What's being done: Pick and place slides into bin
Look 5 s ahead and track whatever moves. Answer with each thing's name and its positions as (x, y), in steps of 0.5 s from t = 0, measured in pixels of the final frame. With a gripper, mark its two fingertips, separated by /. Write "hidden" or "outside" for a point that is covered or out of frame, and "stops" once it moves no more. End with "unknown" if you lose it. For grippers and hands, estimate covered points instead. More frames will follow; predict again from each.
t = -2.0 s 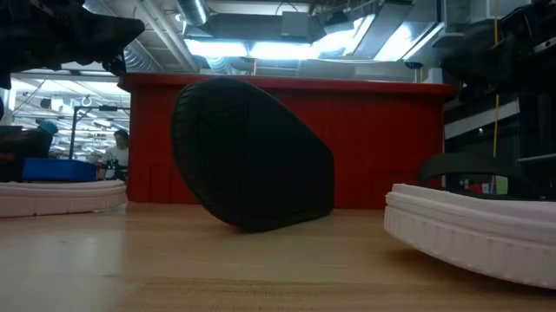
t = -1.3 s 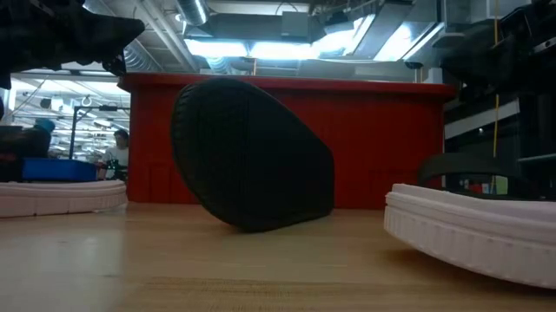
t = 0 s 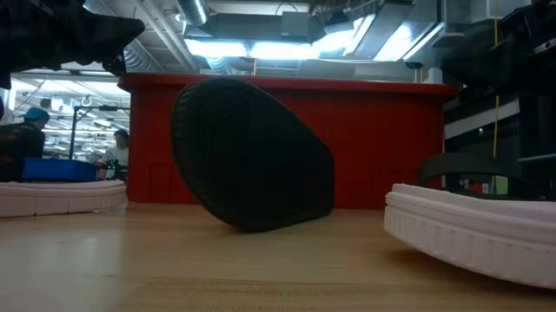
robot's left gripper: (141, 26)/(141, 25) (144, 32)/(143, 31) (141, 30)/(141, 30) (139, 29)/(139, 28) (139, 26)/(139, 26) (152, 18)/(152, 18) outside outside outside outside outside
robot's right gripper: (436, 47)/(435, 48) (436, 56)/(435, 56) (436, 54)/(436, 55) (443, 38)/(442, 39) (451, 5)/(450, 6) outside outside outside outside outside outside

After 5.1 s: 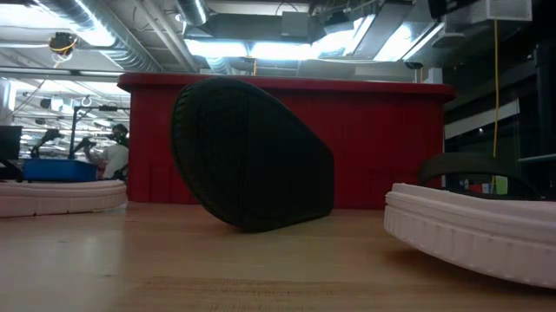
black slide sandal: (252, 156) (252, 156) (252, 156) (252, 156) (252, 156) (252, 156) (252, 156) (258, 154) (268, 152) (297, 151) (301, 104)
robot's left gripper: outside outside outside (155, 22)/outside (174, 29)/outside (194, 79)/(192, 78) (205, 124)/(204, 131) (227, 126)/(234, 133) (241, 122)/(247, 124) (270, 121)/(270, 121) (268, 83)/(268, 83)
robot's right gripper: outside outside outside outside outside outside outside (409, 2)/(408, 2) stops

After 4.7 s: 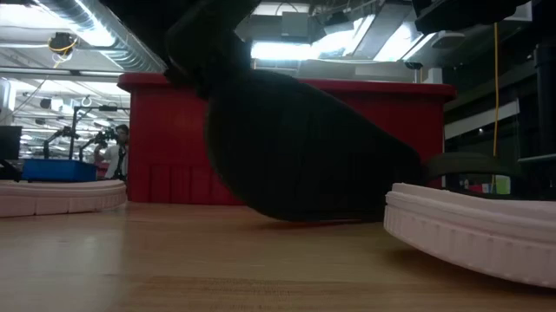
black slide sandal: (308, 151) (296, 73) (291, 18) (285, 2) (254, 22) (232, 61) (223, 71) (219, 88) hidden hidden hidden
robot's left gripper: (268, 116)/(268, 116) (256, 43)/(256, 43) outside outside outside (217, 32)/(217, 32) (211, 40)/(211, 40) (211, 60)/(211, 60) (215, 84)/(215, 84) (208, 103)/(209, 103) (195, 120)/(195, 121)
robot's right gripper: (410, 4)/(409, 4) (409, 2)/(408, 3) outside outside outside (329, 16)/(329, 16) (329, 18)/(329, 18) (334, 34)/(334, 34) (337, 40)/(337, 40) (338, 48)/(338, 48) (338, 50)/(339, 50)

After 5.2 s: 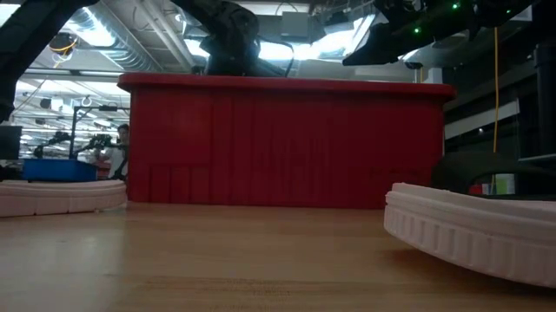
robot's left gripper: (200, 123)/(200, 123) (200, 126)/(200, 126) (202, 128)/(202, 128) (203, 130)/(203, 130) (202, 136)/(202, 137) (201, 151)/(201, 151) (204, 158)/(205, 162) (204, 160)/(208, 167) (206, 159)/(209, 166) (209, 144)/(213, 150) (217, 113)/(220, 117)

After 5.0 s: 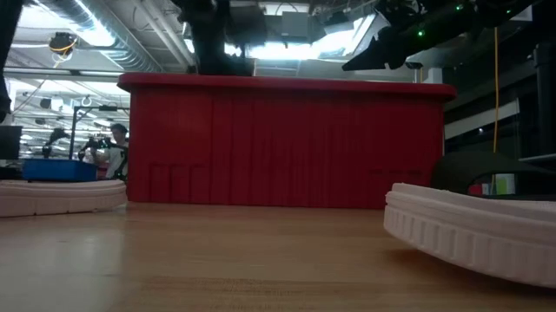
robot's left gripper: (217, 113)/(220, 117) (217, 52)/(217, 52) (226, 10)/(226, 10) outside outside outside outside stops
robot's right gripper: (338, 56)/(338, 56) (336, 22)/(336, 22) (355, 17)/(355, 17) outside outside outside outside outside outside/(541, 124) outside outside

